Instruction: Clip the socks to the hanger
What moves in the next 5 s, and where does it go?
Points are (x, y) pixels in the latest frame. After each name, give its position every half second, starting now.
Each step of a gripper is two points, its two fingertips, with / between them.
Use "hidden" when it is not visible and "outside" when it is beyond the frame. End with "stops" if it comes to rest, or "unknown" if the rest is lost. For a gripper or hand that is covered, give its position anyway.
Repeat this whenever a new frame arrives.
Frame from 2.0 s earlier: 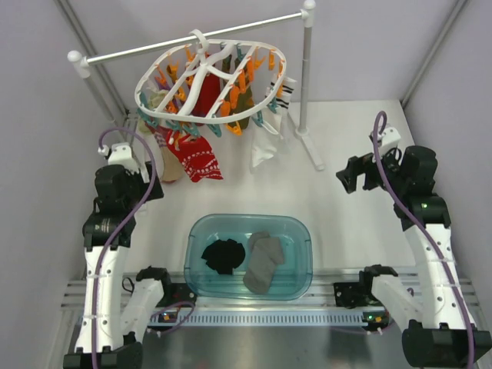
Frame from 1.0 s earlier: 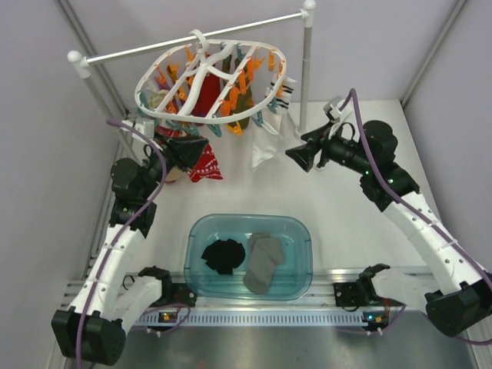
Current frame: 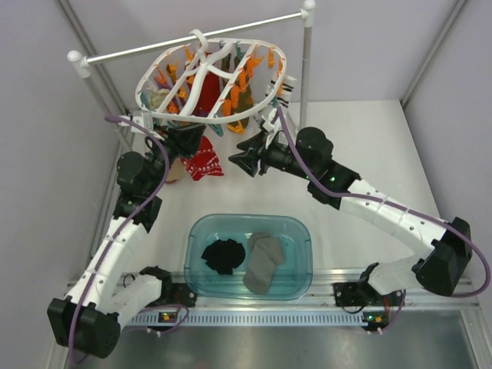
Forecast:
robot's left gripper: (197, 124)/(203, 124) (198, 126)/(204, 127) (201, 127)/(206, 128) (204, 128)/(209, 128) (208, 125)/(213, 125) (210, 123)/(213, 123) (210, 123)/(210, 123) (207, 125)/(207, 125) (202, 129)/(208, 127) (203, 134)/(211, 135) (203, 129)/(212, 129)
robot's right gripper: (229, 157)/(236, 146) (228, 153)/(236, 143) (226, 151)/(233, 142) (224, 150)/(231, 141) (221, 147)/(229, 138) (220, 140)/(229, 131) (218, 138)/(227, 127) (210, 139)/(218, 128) (211, 135)/(212, 133) stops

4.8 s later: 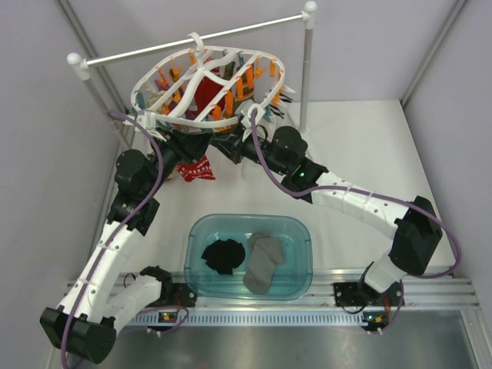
black sock: (224, 256) (224, 256) (224, 256) (224, 256) (224, 256) (224, 256) (229, 251) (240, 240) (243, 242) (240, 250) (239, 252)
robot's left gripper: (203, 133)/(212, 132) (204, 125)/(213, 124) (208, 124)/(209, 124) (205, 122)/(207, 122) (206, 122)/(208, 121) (206, 122)/(208, 122) (204, 124)/(206, 124) (205, 125)/(207, 124) (205, 127)/(207, 126) stops
robot's right gripper: (209, 138)/(210, 136) (209, 136)/(210, 135) (210, 142)/(215, 135) (230, 195)/(238, 167) (238, 255)/(236, 239) (222, 258)/(221, 248) (224, 248)/(224, 248) (231, 225)/(231, 224) (256, 228)/(256, 228) (231, 260)/(230, 257) (243, 236)/(245, 228)

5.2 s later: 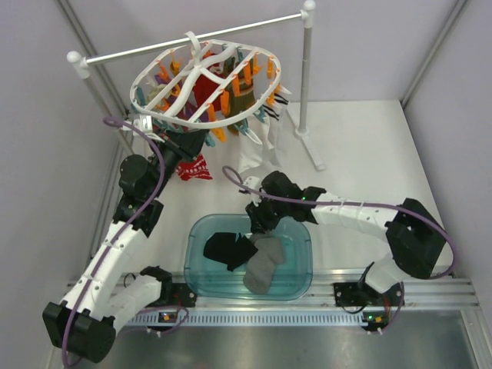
black sock: (239, 252) (239, 252) (239, 252) (239, 252) (241, 246) (241, 222) (229, 189) (221, 177) (222, 180) (226, 179) (217, 182)
robot's right gripper: (252, 230)/(256, 224) (247, 238)/(252, 234) (245, 242)/(251, 238) (245, 249)/(250, 245) (250, 240)/(251, 240) (238, 194)/(239, 194) (224, 159)/(224, 158) (221, 157)/(221, 156) (220, 158)/(220, 157) (218, 153)/(218, 152) (218, 157)/(218, 156)

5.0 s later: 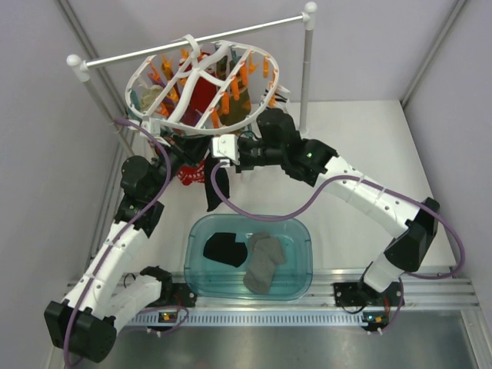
black sock: (217, 182) (222, 182) (216, 185) (229, 174) (225, 178) (225, 172) (219, 175) (223, 165) stops
robot's left gripper: (210, 135)/(212, 136) (210, 136)/(212, 136) (210, 136)/(212, 136) (212, 136)/(214, 136) (213, 138)/(215, 138) (211, 137)/(214, 138) (205, 143)/(216, 143) (199, 145)/(211, 145) (208, 147)/(219, 150) (216, 142)/(223, 146) (216, 137)/(223, 141)
robot's right gripper: (218, 157)/(218, 156) (217, 159)/(217, 158) (218, 164)/(218, 163) (223, 152)/(223, 151) (222, 151)/(222, 150) (220, 148)/(220, 147) (219, 149)/(219, 148) (226, 153)/(229, 140) (251, 141)/(257, 129) (237, 134)/(242, 121) (229, 138)/(233, 125)

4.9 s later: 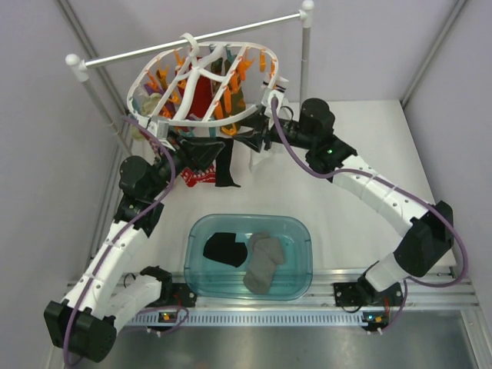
robot's left gripper: (215, 138)/(223, 142) (215, 134)/(222, 136) (210, 128)/(218, 129) (213, 127)/(220, 127) (216, 124)/(219, 124) (217, 123)/(218, 123) (216, 125)/(218, 125) (215, 126)/(218, 126) (219, 126)/(222, 126) stops
robot's right gripper: (232, 136)/(236, 124) (227, 132)/(227, 130) (221, 138)/(223, 132) (225, 139)/(227, 133) (231, 146)/(236, 132) (234, 137)/(243, 122) (229, 129)/(231, 124) (227, 131)/(229, 126) (228, 133)/(229, 129) (225, 138)/(230, 128) (225, 131)/(227, 129)

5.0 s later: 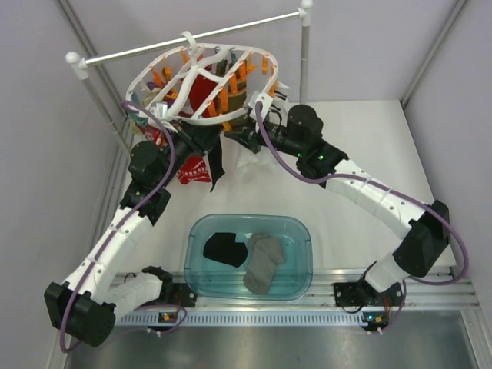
robot's left gripper: (219, 125)/(222, 125) (215, 126)/(223, 125) (221, 132)/(229, 133) (218, 126)/(225, 126) (216, 124)/(224, 123) (221, 121)/(223, 121) stops
robot's right gripper: (225, 131)/(226, 129) (225, 131)/(226, 129) (225, 132)/(226, 130) (226, 132)/(227, 130) (225, 133)/(226, 131) (225, 132)/(226, 130) (221, 151)/(229, 132) (244, 207)/(247, 181) (235, 261)/(233, 248) (238, 257)/(238, 250) (229, 248)/(229, 247)

